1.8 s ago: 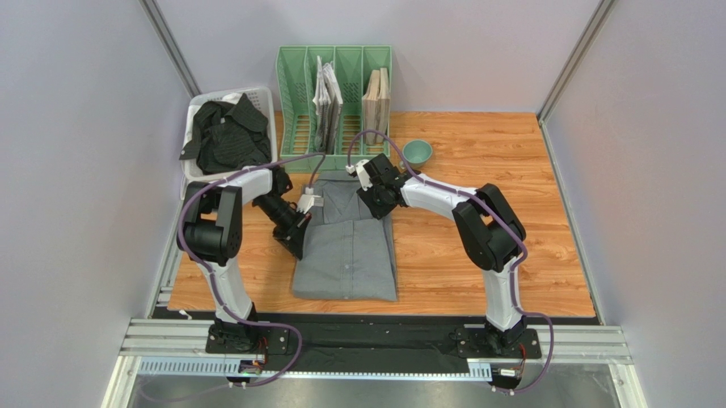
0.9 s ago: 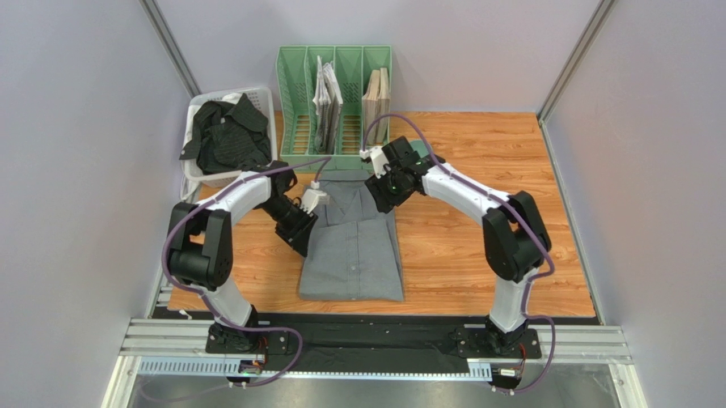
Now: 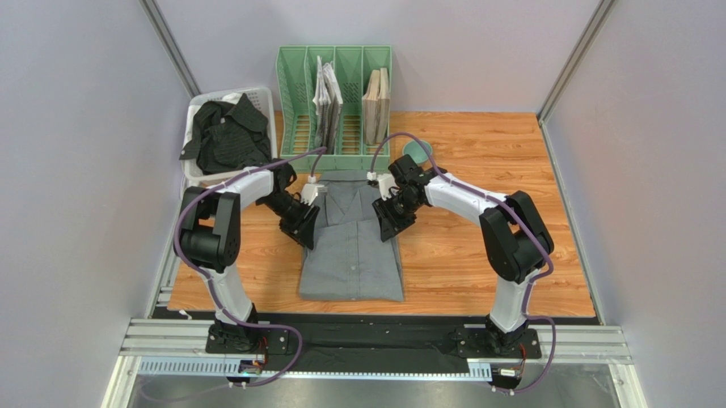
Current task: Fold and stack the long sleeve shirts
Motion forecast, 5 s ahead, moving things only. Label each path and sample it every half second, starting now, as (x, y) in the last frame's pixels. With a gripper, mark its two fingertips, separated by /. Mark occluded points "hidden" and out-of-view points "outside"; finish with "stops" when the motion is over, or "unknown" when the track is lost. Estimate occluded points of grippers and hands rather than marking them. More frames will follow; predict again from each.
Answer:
robot's left gripper: (307, 245)/(313, 248) (311, 247)/(311, 247) (308, 248)/(308, 248) (300, 243)/(307, 248) (320, 240)/(323, 242) (322, 223)/(331, 229) (289, 182)/(309, 205) (284, 208)/(305, 228) (283, 212)/(304, 232) (283, 217)/(303, 240) (289, 220)/(306, 245)
robot's right gripper: (383, 240)/(390, 236) (389, 241)/(389, 241) (393, 246)/(393, 246) (391, 248)/(401, 242) (374, 250)/(378, 248) (372, 234)/(381, 230) (326, 289)/(333, 285) (326, 304)/(334, 303) (312, 306)/(314, 306) (324, 304)/(327, 302) (366, 314)/(370, 315)

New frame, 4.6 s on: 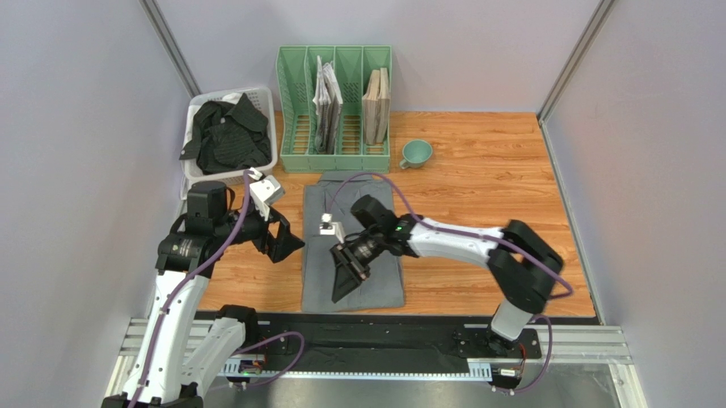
grey long sleeve shirt: (352, 244) (352, 244) (352, 244) (352, 246) (352, 246) (356, 258) (362, 275) (364, 277) (364, 271) (364, 276) (365, 284)
robot's left gripper: (285, 218)/(304, 241) (289, 221)/(305, 246) (309, 259)/(309, 288) (343, 297)/(335, 314) (357, 311)/(351, 323) (353, 315)/(353, 315) (361, 330)/(361, 330) (367, 261)/(367, 261) (357, 209)/(356, 223) (351, 251)/(352, 259) (353, 284)/(353, 291)
robot's right gripper: (333, 302)/(335, 299) (366, 314)/(369, 315) (344, 282)/(347, 280) (341, 293)/(343, 293) (341, 291)/(344, 291) (340, 291)/(344, 291) (352, 241)/(360, 236) (372, 231)/(379, 228) (383, 220)/(391, 217) (382, 240)/(387, 239) (389, 263)/(394, 262)

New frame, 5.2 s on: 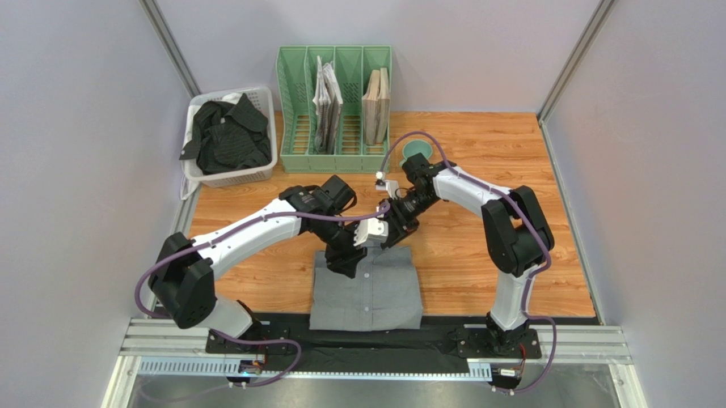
grey long sleeve shirt: (366, 288) (366, 288) (366, 288) (365, 281) (363, 271) (361, 269) (359, 266) (358, 256) (367, 240) stops
robot's left gripper: (356, 262)/(355, 277) (362, 262)/(359, 278) (360, 272)/(359, 274) (357, 251)/(357, 251) (353, 238)/(353, 238) (325, 210)/(326, 222) (322, 235)/(322, 236) (318, 224)/(318, 224) (324, 208)/(324, 209) (330, 197)/(340, 214) (337, 252)/(351, 244)
robot's right gripper: (382, 247)/(387, 246) (365, 237)/(368, 237) (366, 246)/(369, 246) (367, 246)/(370, 246) (368, 242)/(374, 241) (386, 217)/(398, 211) (389, 235)/(391, 234) (388, 226)/(388, 226) (394, 209)/(396, 208) (382, 215)/(397, 208) (364, 258)/(377, 264)

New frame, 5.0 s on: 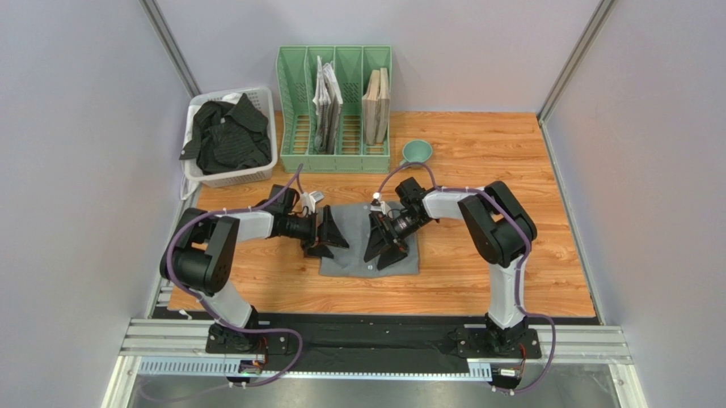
grey long sleeve shirt: (369, 240) (369, 240) (368, 241) (368, 241) (376, 248) (383, 254) (385, 255) (383, 251) (370, 221) (341, 170) (338, 243)
robot's left gripper: (334, 256)/(349, 247) (340, 241)/(351, 241) (335, 266)/(350, 255) (347, 218)/(358, 218) (369, 265)/(378, 265) (334, 234)/(348, 236) (335, 262)/(347, 255) (351, 258)/(356, 255) (347, 221)/(347, 221) (337, 171)/(337, 171) (321, 276)/(321, 276)
robot's right gripper: (365, 260)/(377, 267) (370, 249)/(379, 254) (369, 263)/(377, 271) (383, 218)/(385, 219) (376, 221)/(378, 221) (372, 226)/(378, 222) (390, 255)/(396, 253) (391, 256)/(396, 254) (420, 225)/(426, 225) (455, 212)/(461, 214) (454, 218)/(460, 220)

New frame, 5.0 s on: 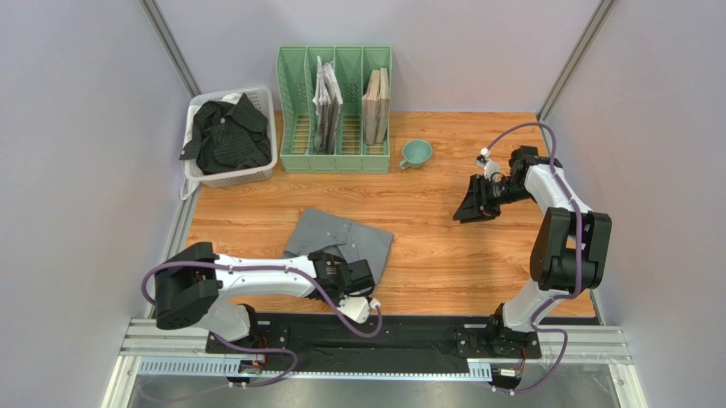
grey long sleeve shirt: (338, 250) (339, 259) (350, 264) (410, 267) (407, 267) (393, 262) (379, 240) (378, 255) (372, 290) (373, 291) (381, 287)
robot's left gripper: (320, 278)/(320, 278) (317, 241)/(316, 279) (273, 202)/(296, 231) (273, 199)/(298, 216) (268, 192)/(293, 203) (259, 181)/(284, 190) (265, 184)/(289, 193) (270, 195)/(292, 201) (288, 210)/(300, 213) (310, 239)/(317, 244) (328, 237)/(331, 242)
robot's right gripper: (454, 218)/(460, 220) (394, 218)/(397, 215) (354, 263)/(355, 260) (375, 287)/(384, 279) (380, 273)/(380, 256) (342, 248)/(343, 237) (396, 198)/(403, 190) (403, 244)/(406, 239) (377, 264)/(383, 258) (390, 258)/(396, 253) (406, 260)/(414, 256)

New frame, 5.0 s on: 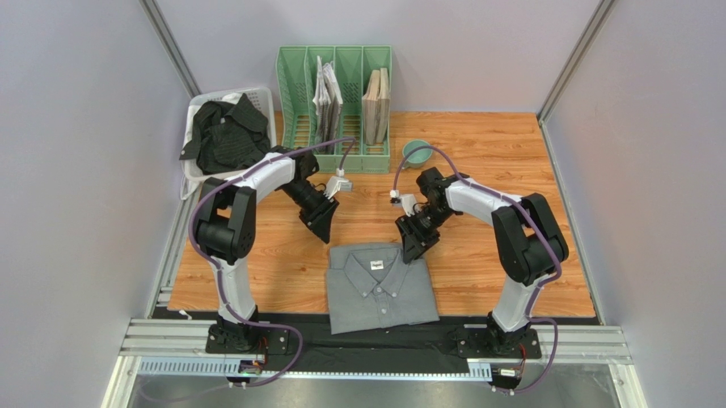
grey long sleeve shirt: (381, 287) (381, 287) (381, 287) (380, 285) (372, 275) (370, 272) (370, 272) (370, 272) (376, 265) (383, 254) (384, 253)
robot's left gripper: (327, 239)/(329, 243) (367, 237)/(366, 246) (371, 247)/(370, 255) (370, 257)/(370, 257) (374, 237)/(374, 237) (362, 219)/(362, 227) (324, 234)/(329, 243) (325, 241)/(331, 248) (335, 239)/(335, 239) (322, 218)/(332, 224) (276, 177)/(302, 198)
robot's right gripper: (406, 262)/(414, 257) (405, 241)/(410, 240) (407, 246)/(412, 244) (407, 246)/(412, 245) (408, 246)/(412, 244) (416, 234)/(425, 231) (413, 259)/(422, 253) (417, 258)/(419, 257) (427, 246)/(427, 246) (425, 229)/(448, 220) (387, 251)/(409, 230)

